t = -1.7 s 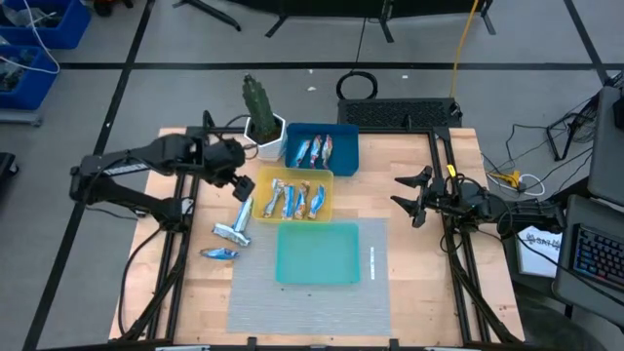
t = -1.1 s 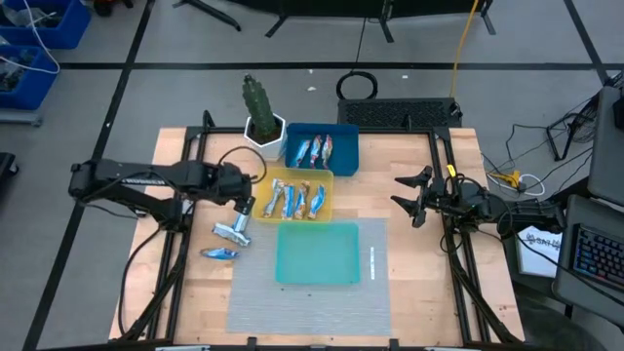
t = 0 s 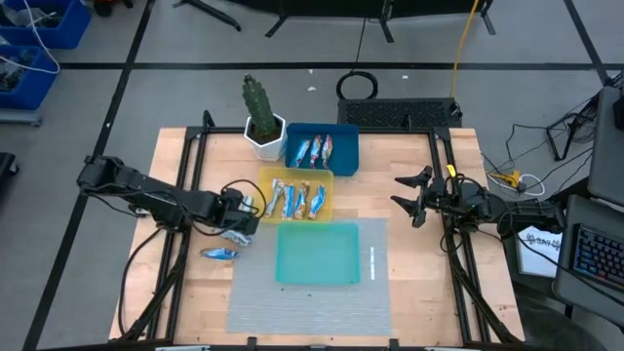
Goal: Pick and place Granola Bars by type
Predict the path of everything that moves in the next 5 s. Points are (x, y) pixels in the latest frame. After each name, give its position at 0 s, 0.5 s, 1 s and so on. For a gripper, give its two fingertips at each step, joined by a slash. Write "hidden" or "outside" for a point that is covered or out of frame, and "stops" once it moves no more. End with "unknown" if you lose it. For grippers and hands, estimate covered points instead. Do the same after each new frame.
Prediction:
blue and silver granola bar: (243, 214) (243, 214) (243, 214) (242, 214) (241, 211) (231, 203) (218, 186) (221, 177) (254, 197) (282, 230) hidden
left gripper: (251, 220)/(232, 214) (249, 220)/(235, 214) (248, 219)/(237, 215) (247, 217)/(238, 215) (245, 215)/(236, 212) (235, 207)/(226, 204) (223, 191)/(213, 188) (225, 182)/(215, 179) (258, 201)/(248, 199) (286, 234)/(277, 234) (293, 246)/(284, 246)

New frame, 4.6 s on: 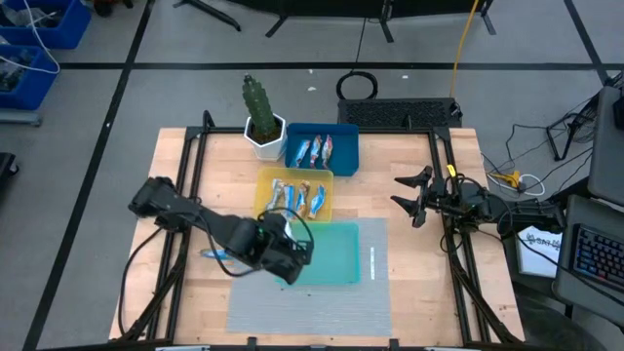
blue and silver granola bar: (287, 237) hidden hidden hidden hidden hidden hidden hidden (294, 258) stops
left gripper: (292, 241)/(282, 241) (294, 247)/(284, 247) (296, 253)/(287, 254) (297, 258)/(289, 259) (298, 259)/(290, 260) (299, 259)/(289, 260) (302, 257)/(287, 258) (302, 250)/(285, 254) (288, 229)/(273, 246) (251, 210)/(234, 236) (235, 210)/(218, 236)

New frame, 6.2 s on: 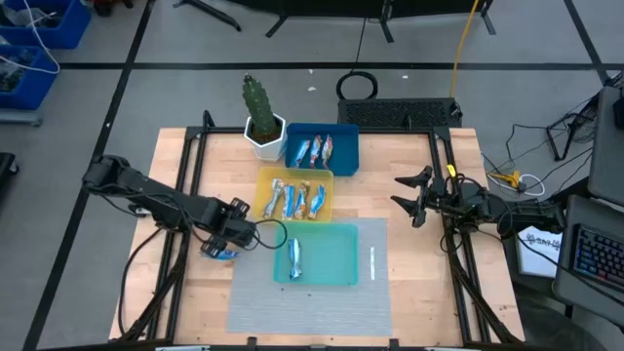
silver granola bar: hidden hidden hidden hidden hidden hidden (246, 224) (258, 223) (278, 240) (291, 249) (299, 252)
left gripper: (238, 221)/(222, 245) (239, 223)/(223, 246) (239, 225)/(225, 246) (237, 229)/(228, 242) (236, 231)/(230, 240) (240, 229)/(233, 236) (249, 225)/(239, 225) (264, 219)/(254, 217) (283, 233)/(273, 232) (295, 241)/(286, 240) (304, 245)/(294, 244)

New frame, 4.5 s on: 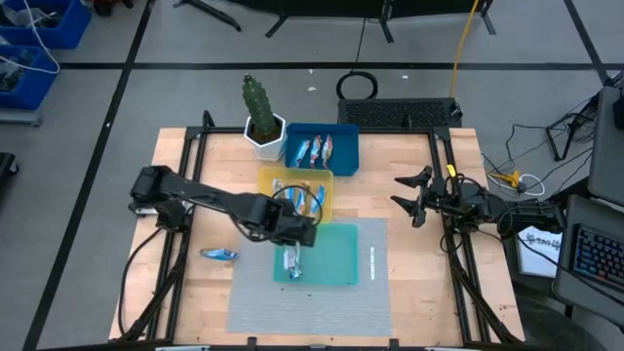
silver granola bar: (291, 249) (299, 252) (306, 255) stops
left gripper: (295, 241)/(286, 240) (304, 245)/(294, 244) (311, 248)/(301, 248) (313, 249)/(302, 249) (315, 248)/(300, 247) (312, 235)/(293, 232) (299, 228)/(284, 218) (272, 232)/(267, 213) (236, 235)/(236, 212) (220, 239)/(223, 216) (209, 244)/(213, 221)

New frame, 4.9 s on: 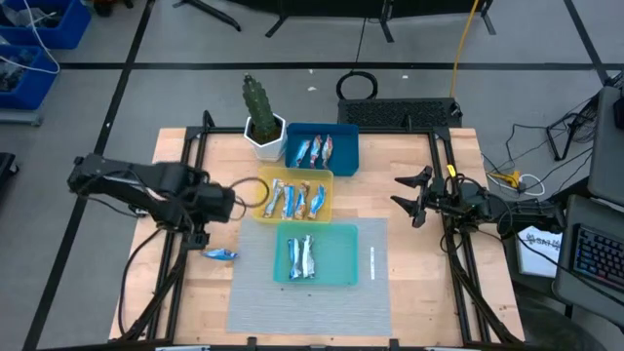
blue granola bar: (219, 253) (219, 253) (219, 253) (219, 253) (220, 253) hidden hidden hidden (293, 221) (303, 228) (314, 236)
left gripper: (208, 242)/(213, 218) (213, 253)/(217, 231) (217, 260)/(220, 240) (219, 260)/(221, 245) (220, 257)/(222, 248) (227, 254)/(228, 246) (245, 247)/(244, 240) (268, 238)/(264, 231) (292, 229)/(285, 223) (306, 232)/(298, 227) (318, 238)/(309, 235)

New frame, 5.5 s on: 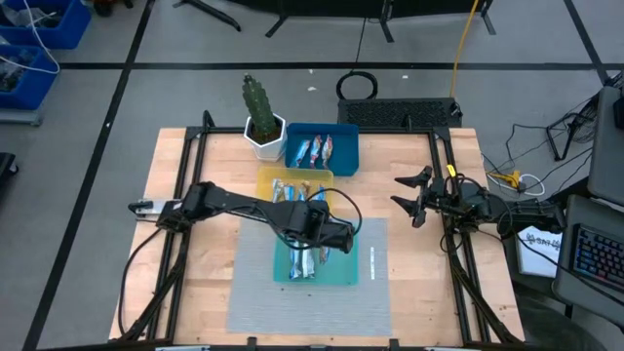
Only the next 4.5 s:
blue granola bar: (326, 245) (320, 253) stops
left gripper: (330, 244)/(321, 243) (325, 251)/(316, 250) (324, 254)/(315, 253) (326, 254)/(315, 253) (329, 254)/(314, 253) (326, 254)/(312, 246) (300, 265)/(299, 242) (274, 250)/(274, 224) (250, 228)/(247, 202) (249, 225)/(246, 200)

